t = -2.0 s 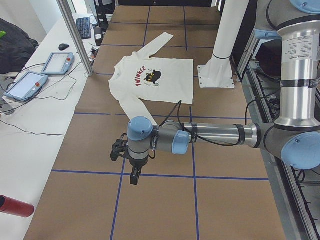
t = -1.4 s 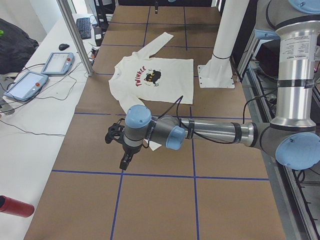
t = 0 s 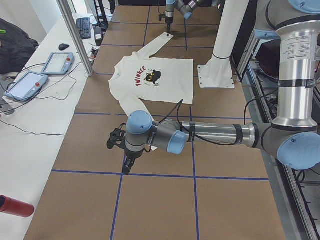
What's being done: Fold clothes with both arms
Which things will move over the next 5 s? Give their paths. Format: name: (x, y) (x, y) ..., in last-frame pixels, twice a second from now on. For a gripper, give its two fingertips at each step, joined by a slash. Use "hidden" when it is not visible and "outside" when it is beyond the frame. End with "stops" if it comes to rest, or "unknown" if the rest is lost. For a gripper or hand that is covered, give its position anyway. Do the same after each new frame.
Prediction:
robot's right gripper: (168, 37)/(168, 33) (169, 37)/(169, 33) (169, 37)/(169, 34) (168, 36)/(168, 36) (168, 35)/(168, 35) (156, 36)/(156, 36) (139, 40)/(139, 39) (126, 55)/(126, 55) (132, 73)/(132, 73) (130, 78)/(130, 78) (129, 80)/(129, 76)

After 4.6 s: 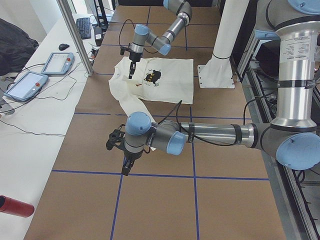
robot's left gripper: (127, 172)/(135, 156) (127, 172)/(134, 155) (132, 169)/(136, 152) (149, 149)/(148, 134) (163, 140)/(159, 127) (161, 146)/(157, 134) (160, 149)/(156, 138) (162, 149)/(158, 138) (162, 148)/(159, 139) (161, 146)/(159, 141) (160, 140)/(159, 139)
robot's right gripper: (130, 79)/(130, 79) (129, 79)/(130, 75) (130, 65)/(132, 59) (134, 45)/(135, 39) (143, 34)/(142, 28) (147, 32)/(146, 26) stops

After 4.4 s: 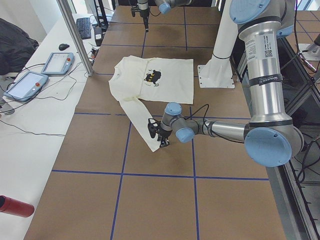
cream long-sleeved shirt: (148, 86) (148, 86) (149, 85) (149, 84) (149, 81) (149, 77) (149, 77) (150, 78) stops
robot's left gripper: (161, 147)/(159, 141) (161, 143)/(159, 139) (161, 135)/(160, 134) (154, 116)/(154, 115) (140, 77)/(139, 76) (136, 40)/(135, 40) (132, 41)/(132, 40) (136, 47)/(134, 44) (137, 52)/(135, 42) (140, 66)/(139, 56) (146, 75)/(147, 65)
robot's right gripper: (147, 32)/(146, 27) (147, 32)/(146, 27) (148, 32)/(147, 26) (149, 32)/(148, 26) (156, 29)/(155, 23) (157, 27)/(156, 22) (157, 27)/(156, 22) (156, 28)/(155, 22) (155, 28)/(155, 23) (157, 35)/(157, 30) (169, 50)/(170, 45)

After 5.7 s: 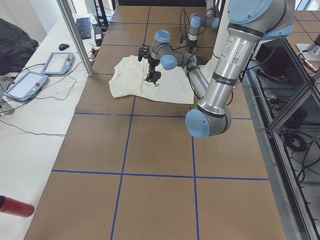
robot's left gripper: (149, 79)/(150, 69) (149, 79)/(150, 68) (149, 79)/(150, 69) (149, 80)/(150, 69) (149, 80)/(150, 70) (149, 81)/(150, 71) (149, 81)/(151, 71) (150, 81)/(151, 71) (150, 84)/(151, 73) (162, 90)/(160, 80) (184, 99)/(179, 90)

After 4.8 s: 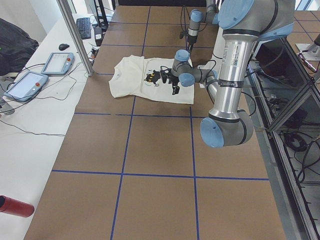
robot's left gripper: (173, 94)/(170, 84) (193, 101)/(188, 92) (197, 104)/(192, 96) (195, 106)/(190, 98) (194, 107)/(190, 100) (193, 107)/(190, 101) (192, 105)/(190, 101) (191, 103)/(190, 102) (190, 99)/(190, 98) (193, 83)/(193, 83) (201, 79)/(201, 79)
robot's right gripper: (189, 57)/(189, 57) (188, 57)/(188, 56) (188, 57)/(188, 57) (188, 57)/(188, 57) (188, 57)/(188, 56) (188, 56)/(188, 56) (188, 56)/(188, 56) (187, 56)/(187, 56) (187, 55)/(187, 55) (190, 51)/(190, 51) (198, 48)/(198, 47)

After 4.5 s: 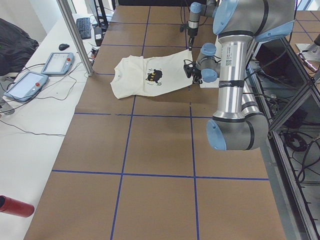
cream long-sleeved shirt: (151, 76) (155, 75) (159, 75) (161, 75) (156, 75) (151, 75) (147, 76) (146, 76) stops
robot's left gripper: (193, 83)/(193, 83) (201, 79)/(201, 79) (205, 80)/(205, 79) (199, 79)/(199, 79) (183, 80)/(183, 79) (162, 79)/(162, 78) (151, 80)/(151, 80) (141, 84)/(141, 84) (133, 91)/(133, 91) (128, 94)/(128, 93) (126, 91)/(126, 91)
robot's right gripper: (190, 51)/(190, 51) (198, 48)/(198, 48) (199, 45)/(199, 45) (186, 46)/(186, 46) (169, 42)/(169, 42) (158, 42)/(158, 42) (145, 41)/(145, 41) (135, 45)/(135, 45) (133, 49)/(133, 49) stops

